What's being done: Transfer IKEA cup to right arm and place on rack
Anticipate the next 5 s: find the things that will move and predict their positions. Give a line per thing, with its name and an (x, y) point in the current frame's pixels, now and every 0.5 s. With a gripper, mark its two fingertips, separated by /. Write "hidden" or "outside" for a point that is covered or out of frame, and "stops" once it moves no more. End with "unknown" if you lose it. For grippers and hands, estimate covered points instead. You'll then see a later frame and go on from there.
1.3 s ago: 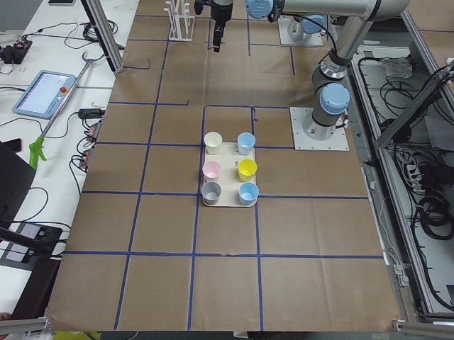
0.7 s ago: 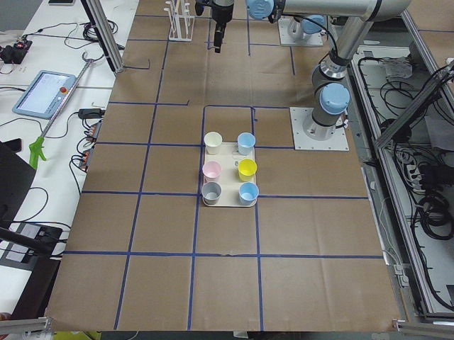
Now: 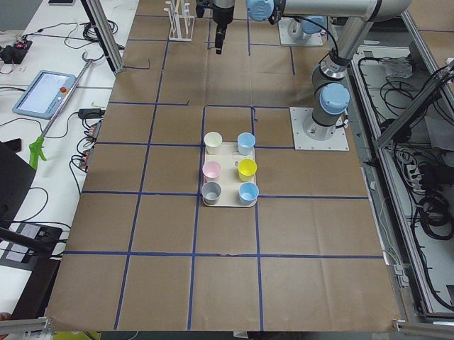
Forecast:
cream cup: (213, 142) (213, 142) (213, 142) (213, 142) (213, 142) (213, 143) (213, 143) (214, 144) (214, 144) (211, 135) (205, 117)
robot's left gripper: (219, 54)/(222, 40) (219, 61)/(221, 46) (220, 88)/(222, 72) (221, 114)/(222, 97) (217, 128)/(219, 112) (215, 139)/(216, 123) (215, 143)/(216, 127) (217, 144)/(217, 131) (216, 137)/(216, 137) (213, 129)/(213, 129) (207, 103)/(207, 102)

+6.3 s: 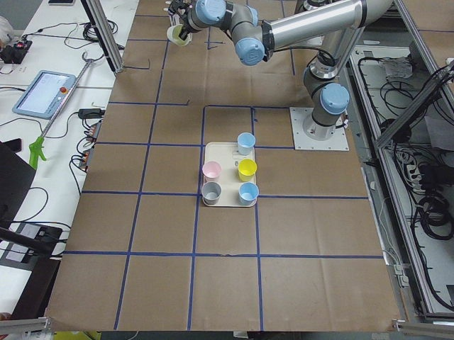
cream cup: (179, 35) (188, 27) (193, 23) (196, 21) stops
robot's left gripper: (185, 29)/(185, 29) (194, 23)/(195, 22) (204, 23)/(204, 23) (208, 18)/(208, 18) stops
robot's right gripper: outside/(201, 6) outside/(204, 9) outside/(202, 10) (192, 2)/(202, 17) (192, 4)/(202, 19) (191, 5)/(200, 20) (189, 6)/(199, 21) (189, 12)/(199, 26) stops

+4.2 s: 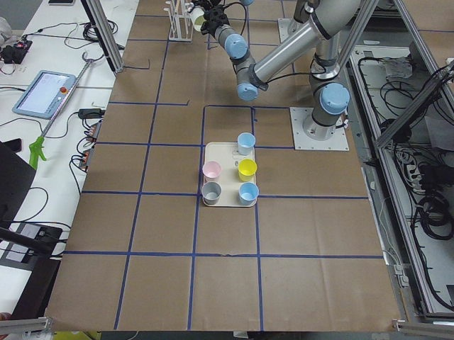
robot's left gripper: (207, 18)/(208, 17) (207, 17)/(208, 17) (207, 17)/(208, 17) (207, 17)/(208, 17) (202, 20)/(209, 15) (197, 23)/(212, 13) (189, 34)/(205, 21) (173, 46)/(187, 31) (167, 61)/(174, 43) (185, 72)/(188, 56) (207, 65)/(208, 51)
robot's right gripper: (189, 13)/(200, 27) (189, 11)/(199, 25) (189, 13)/(197, 25) (190, 15)/(197, 25) (190, 16)/(197, 25) (189, 16)/(197, 25) (185, 10)/(192, 19) outside outside outside outside

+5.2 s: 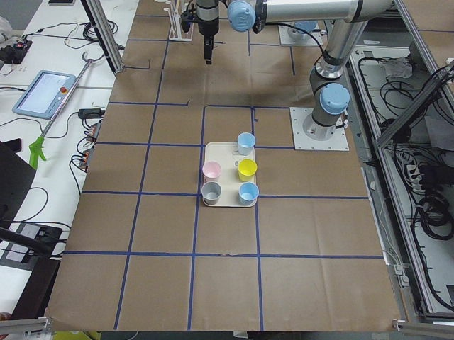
light blue cup: (246, 143) (246, 143) (246, 143) (246, 143) (246, 143) (246, 143) (246, 143) (246, 144) (244, 145) (235, 139) (210, 113)
robot's left gripper: (210, 64)/(212, 49) (213, 59)/(215, 44) (224, 69)/(225, 54) (240, 103)/(241, 86) (245, 125)/(246, 108) (244, 135)/(245, 119) (247, 141)/(247, 125) (249, 143)/(249, 127) (251, 140)/(251, 138) (237, 133)/(237, 133) (211, 103)/(211, 103)
robot's right gripper: outside (155, 0)/outside (158, 5)/outside (158, 3)/outside outside outside outside outside outside/(187, 2) outside/(189, 5) outside/(189, 7)

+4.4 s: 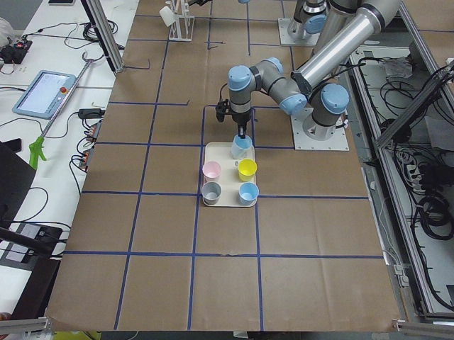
light blue cup: (241, 146) (217, 120) (193, 94) (168, 68) (170, 49) (174, 32) (178, 26) (182, 22) stops
robot's left gripper: (243, 138)/(243, 137) (219, 111)/(219, 111) (191, 85)/(192, 84) (175, 63)/(175, 63) (172, 36)/(172, 36) (184, 30)/(185, 29) (190, 25)/(190, 25) (192, 21)/(192, 21) (192, 21)/(193, 21) stops
robot's right gripper: outside/(189, 4) outside/(189, 6) outside/(190, 8) outside/(192, 13) (184, 0)/(193, 15) (185, 3)/(194, 18) (186, 6)/(196, 21) (185, 5)/(195, 20) (183, 5)/(192, 20) (178, 8)/(188, 24) (175, 11)/(185, 26)

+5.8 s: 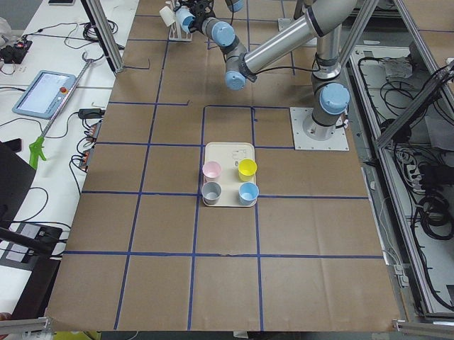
light blue cup: (185, 20) (187, 20) (187, 20) (187, 19) (184, 15) (181, 11) hidden hidden hidden hidden hidden
robot's left gripper: (195, 19)/(195, 19) (195, 19)/(195, 18) (194, 18)/(195, 17) (189, 22)/(200, 14) (186, 23)/(202, 11) (184, 32)/(198, 18) (176, 53)/(186, 37) (183, 63)/(189, 48) (200, 64)/(205, 50) (208, 61)/(212, 47) (210, 60)/(213, 46)
robot's right gripper: (175, 12)/(185, 27) (176, 16)/(183, 26) (176, 16)/(183, 26) (176, 16)/(183, 26) (176, 16)/(182, 25) (171, 8)/(177, 17) outside/(169, 2) outside outside outside outside

